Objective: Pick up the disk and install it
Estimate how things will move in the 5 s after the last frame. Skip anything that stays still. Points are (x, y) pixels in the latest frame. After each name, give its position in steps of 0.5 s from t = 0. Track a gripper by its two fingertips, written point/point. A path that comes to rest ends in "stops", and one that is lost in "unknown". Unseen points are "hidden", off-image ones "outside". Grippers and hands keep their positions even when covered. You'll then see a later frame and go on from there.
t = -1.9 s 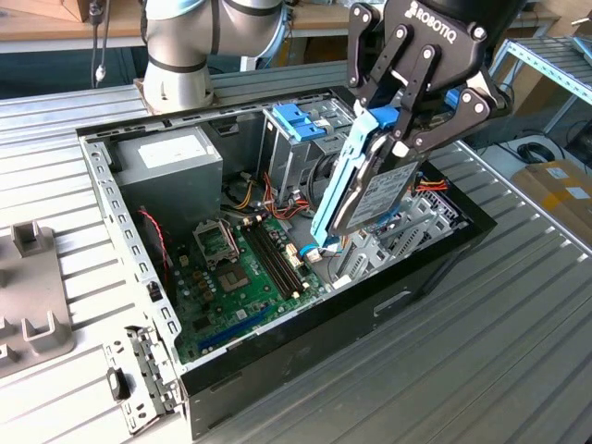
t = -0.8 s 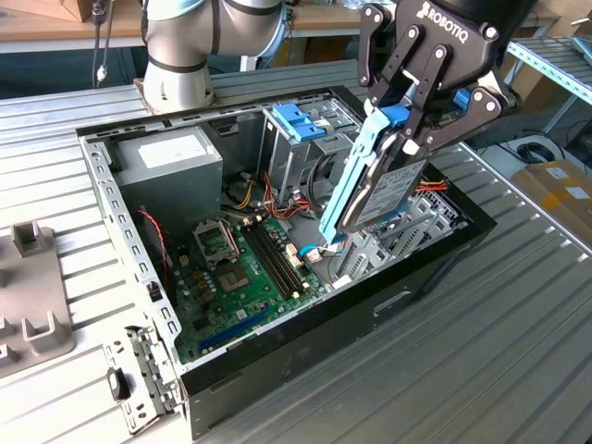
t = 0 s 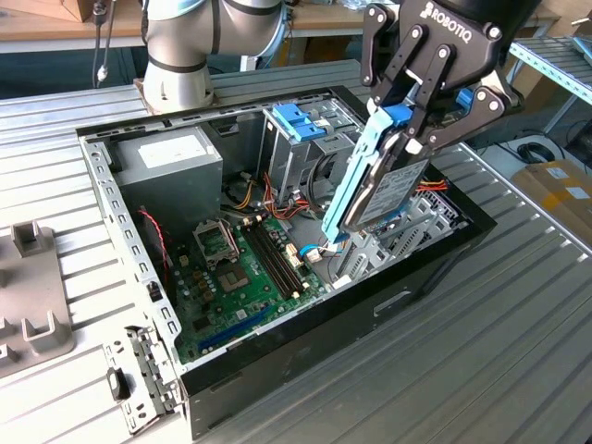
hard disk in blue caddy: (394, 167) (396, 167) (398, 166) (400, 166) (402, 166) (403, 165) (405, 165) (407, 165) (409, 164) stops
gripper: (379, 145)/(398, 164) (381, 144)/(401, 163) (383, 143)/(403, 163) (385, 143)/(405, 162) (387, 142)/(406, 162) (388, 142)/(408, 161) (390, 142)/(409, 161) (391, 142)/(411, 161) (393, 141)/(413, 160) stops

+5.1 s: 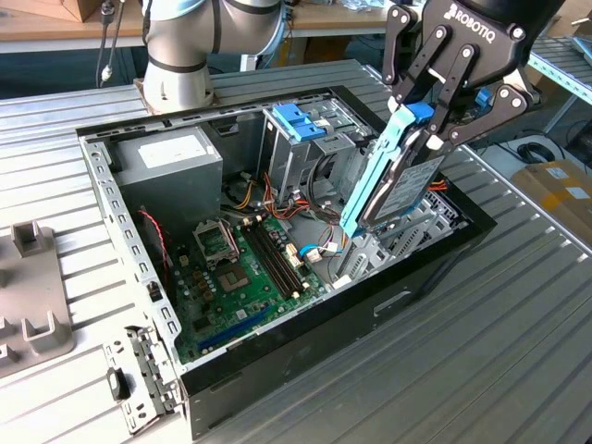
hard disk in blue caddy: (413, 164) (414, 163) (415, 163) (416, 162) (418, 162) (420, 161) (424, 160) (428, 159) (431, 158) (435, 157) (438, 156)
gripper: (397, 141)/(417, 160) (399, 140)/(419, 159) (400, 140)/(420, 159) (401, 140)/(421, 158) (403, 139)/(422, 158) (405, 139)/(425, 157) (408, 138)/(428, 156) (411, 137)/(431, 155) (416, 136)/(436, 154) (419, 135)/(439, 153) (423, 134)/(442, 151)

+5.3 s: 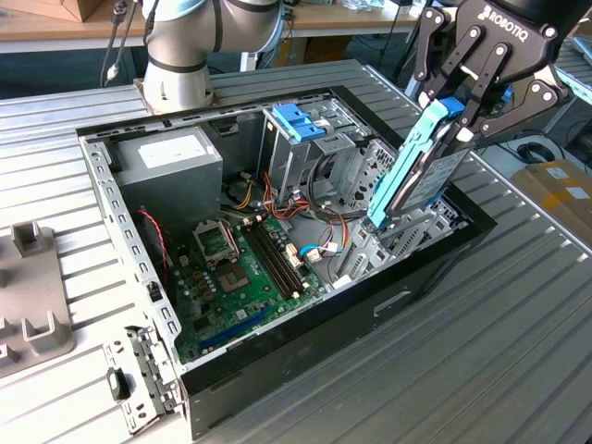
hard disk in blue caddy: (440, 155) (445, 154) (450, 153) (452, 152) (456, 151) (460, 150) (465, 149) (469, 148) (471, 149) (472, 152) (469, 154)
gripper: (425, 133)/(445, 151) (429, 132)/(449, 149) (434, 131)/(453, 148) (438, 130)/(457, 147) (440, 129)/(459, 146) (453, 126)/(472, 142) (457, 125)/(476, 141) (457, 125)/(476, 141) (457, 125)/(476, 141) (459, 129)/(478, 146) (454, 132)/(474, 148)

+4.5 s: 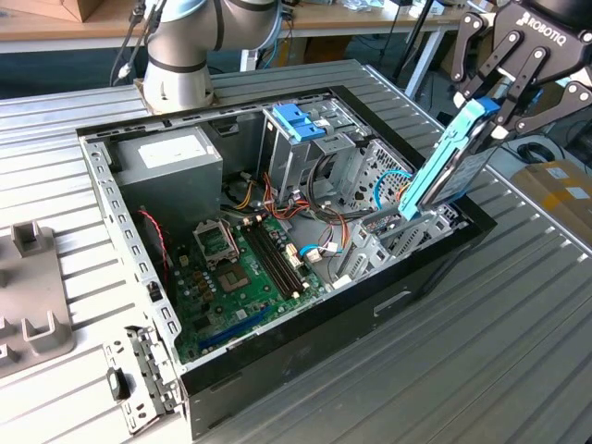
hard disk in blue caddy: (472, 152) (469, 154) (466, 156) (464, 159) (463, 161) (462, 163) (460, 166) (457, 168) (454, 171) (451, 171) (447, 170)
gripper: (459, 129)/(478, 146) (454, 132)/(474, 148) (452, 134)/(472, 151) (450, 137)/(470, 154) (450, 140)/(469, 157) (448, 142)/(468, 159) (446, 144)/(465, 161) (444, 146)/(463, 163) (442, 149)/(461, 166) (438, 150)/(457, 167) (434, 149)/(452, 166)

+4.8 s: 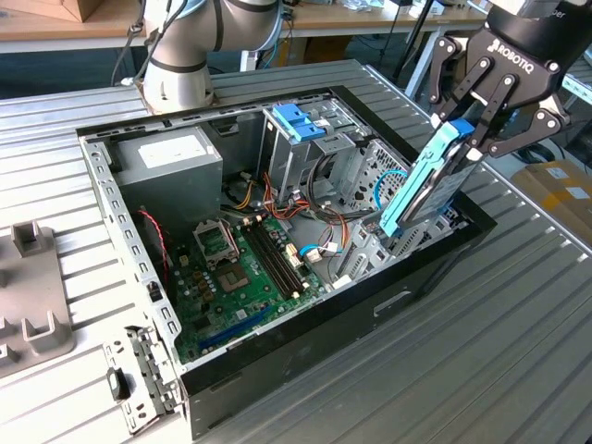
hard disk in blue caddy: (449, 170) (444, 169) (439, 167) (436, 167) (434, 169) (431, 171) (429, 173) (427, 174) (425, 176) stops
gripper: (436, 150)/(454, 166) (431, 148)/(449, 164) (426, 146)/(444, 163) (422, 145)/(439, 162) (419, 148)/(436, 164) (417, 150)/(434, 166) (415, 153)/(432, 169) (413, 154)/(430, 170) (411, 156)/(428, 172) (408, 159)/(425, 175) (407, 160)/(423, 177)

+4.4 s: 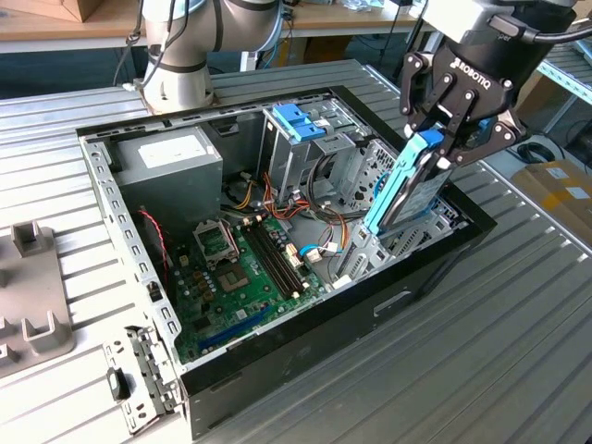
hard disk in blue caddy: (424, 177) (422, 178) (421, 180) (420, 182) (418, 184) (417, 185) (416, 187) (410, 196) (401, 209) (392, 223) (383, 236)
gripper: (409, 158)/(425, 174) (407, 160)/(424, 176) (406, 162)/(422, 178) (405, 164)/(422, 180) (404, 166)/(420, 182) (403, 168)/(419, 184) (402, 169)/(418, 186) (401, 171)/(417, 187) (400, 172)/(416, 188) (400, 172)/(416, 188) (397, 167)/(420, 191)

